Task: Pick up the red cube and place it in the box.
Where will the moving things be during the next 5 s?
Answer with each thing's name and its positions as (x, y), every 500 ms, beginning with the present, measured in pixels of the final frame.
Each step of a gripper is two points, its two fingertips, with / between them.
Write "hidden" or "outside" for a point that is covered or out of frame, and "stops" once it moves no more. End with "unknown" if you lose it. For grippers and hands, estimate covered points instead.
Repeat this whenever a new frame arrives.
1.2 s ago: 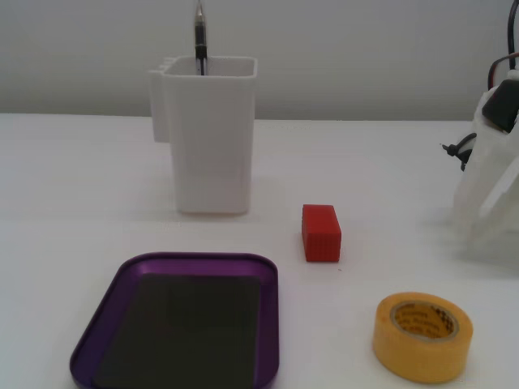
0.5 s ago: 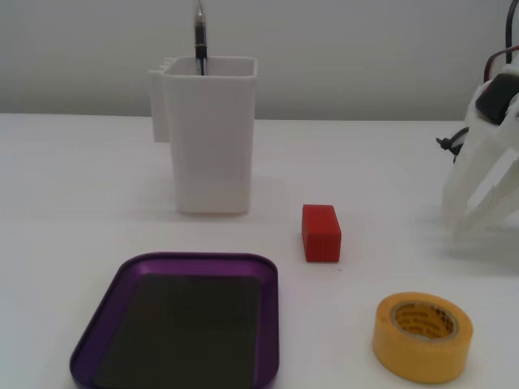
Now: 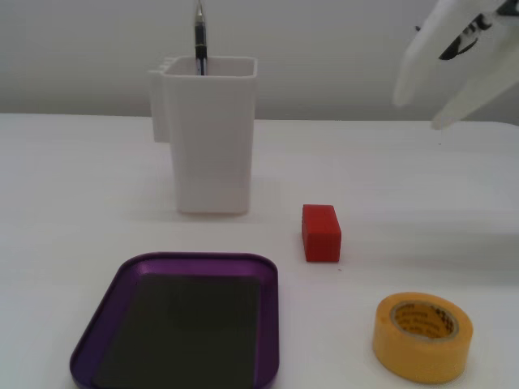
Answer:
red block: (321, 233) (321, 233) (322, 233) (327, 218) (335, 180) (343, 141) (322, 138) (216, 242) (208, 276) (227, 288) (234, 293)
gripper: (415, 141)/(397, 129) (351, 189)/(303, 183) (347, 217)/(303, 214) (340, 232)/(297, 228) (341, 231)/(329, 230) (341, 174)/(330, 172) (331, 96)/(321, 86) (216, 259)/(203, 255) (187, 269)/(174, 266) (232, 261)/(206, 258) (294, 117)/(243, 100)

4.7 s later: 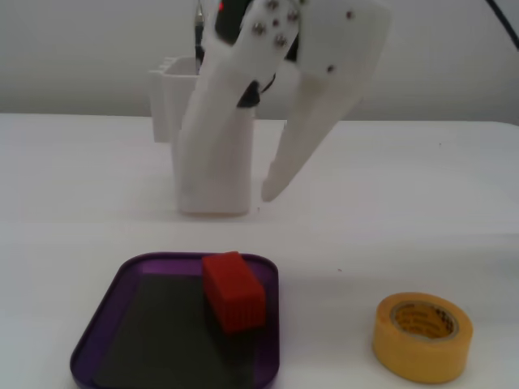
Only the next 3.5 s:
gripper: (238, 202)/(193, 192) (339, 52)/(290, 28) (450, 40)/(414, 12) (434, 171)/(408, 143) (448, 233)/(419, 213) (451, 230)/(451, 229) stops

